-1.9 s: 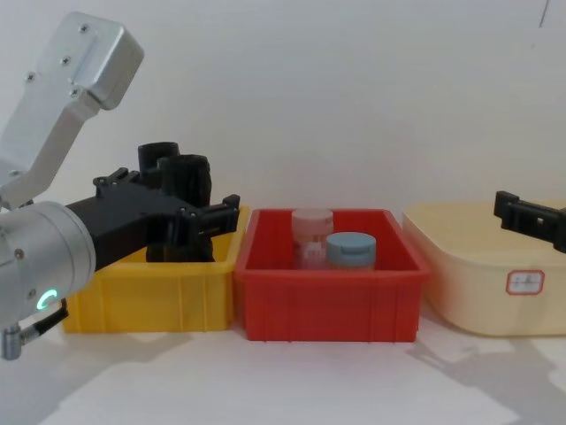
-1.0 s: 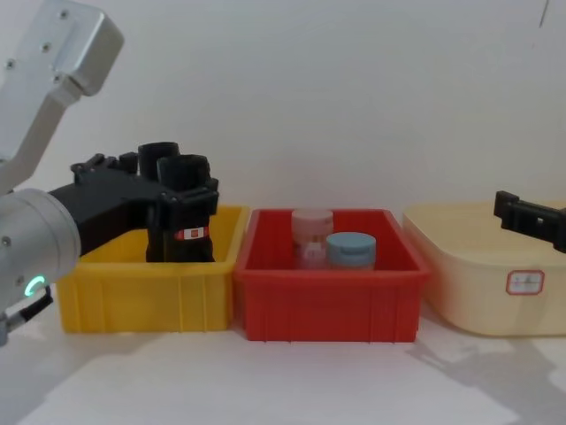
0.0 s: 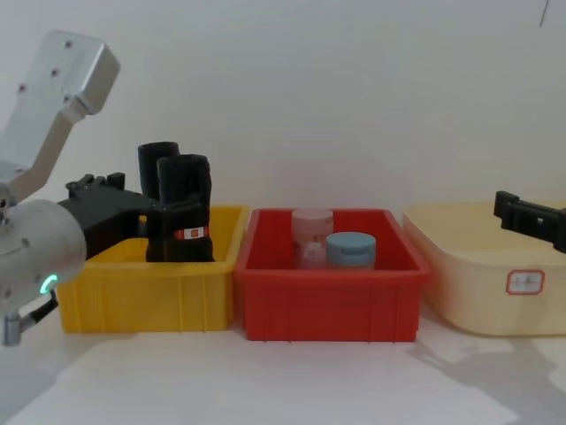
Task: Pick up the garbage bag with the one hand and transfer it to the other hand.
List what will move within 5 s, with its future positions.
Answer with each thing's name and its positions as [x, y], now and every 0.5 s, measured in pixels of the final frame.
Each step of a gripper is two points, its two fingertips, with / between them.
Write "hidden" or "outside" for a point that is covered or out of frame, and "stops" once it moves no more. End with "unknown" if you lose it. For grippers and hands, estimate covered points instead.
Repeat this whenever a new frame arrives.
black garbage bag roll: [187, 234] [187, 234] [188, 234] [186, 209] [210, 134] [286, 106] [378, 118] [476, 139] [504, 147] [523, 152] [524, 152]
robot's left gripper: [124, 176]/[197, 198] [144, 169]/[214, 189] [168, 168]/[218, 181] [173, 144]/[205, 151] [196, 67]/[223, 72] [273, 33]/[298, 37] [376, 35]/[402, 38] [473, 62]/[501, 65] [510, 69]/[539, 73] [523, 70]/[553, 73] [527, 70]/[557, 74]
robot's right gripper: [497, 207]/outside [497, 207]/outside [497, 207]/outside [497, 207]/outside [497, 207]/outside [497, 207]/outside [497, 207]/outside [497, 207]/outside [497, 207]/outside [495, 206]/outside [480, 209]/[557, 199]

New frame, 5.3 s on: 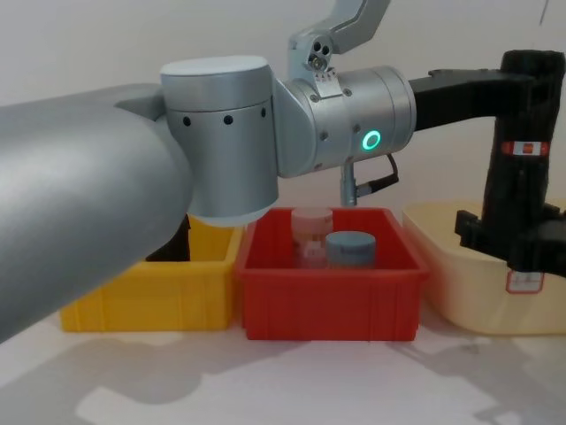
black garbage bag roll: [523, 152] [521, 152] [520, 151] [534, 145] [559, 144] hidden hidden [557, 249] stops
robot's left gripper: [528, 70]/[558, 73] [529, 70]/[559, 74] [529, 70]/[559, 73] [516, 69]/outside [504, 68]/outside [504, 68]/outside [453, 66]/[534, 74] [367, 62]/[444, 70] [259, 46]/[336, 54] [130, 18]/[213, 23] outside
robot's right gripper: [460, 224]/[535, 213] [453, 216]/[514, 212] [467, 203]/[506, 203] [473, 198]/[513, 198] [522, 182]/[561, 182] outside [563, 135]/outside [525, 102]/outside [468, 110]/[533, 110] [409, 143]/[471, 142] [361, 190]/[420, 185]

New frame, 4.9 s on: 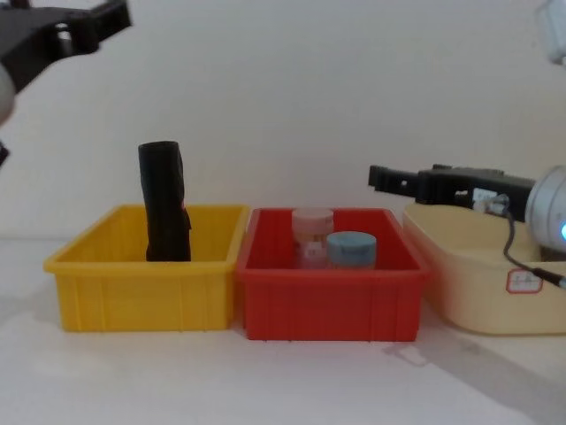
toothpick jar with blue lid: [351, 269] [351, 269] [351, 269] [351, 269] [349, 269] [347, 269] [347, 253] [372, 192] [415, 172] [460, 194] [467, 257]
robot's right gripper: [368, 181]/[428, 177] [349, 221]/[407, 213] [340, 232]/[397, 223] [327, 232]/[383, 221] [315, 242]/[371, 230] [314, 245]/[359, 235] [319, 229]/[356, 223] [338, 152]/[376, 149] [407, 105]/[445, 100] [434, 162]/[471, 153] [439, 205]/[492, 191]

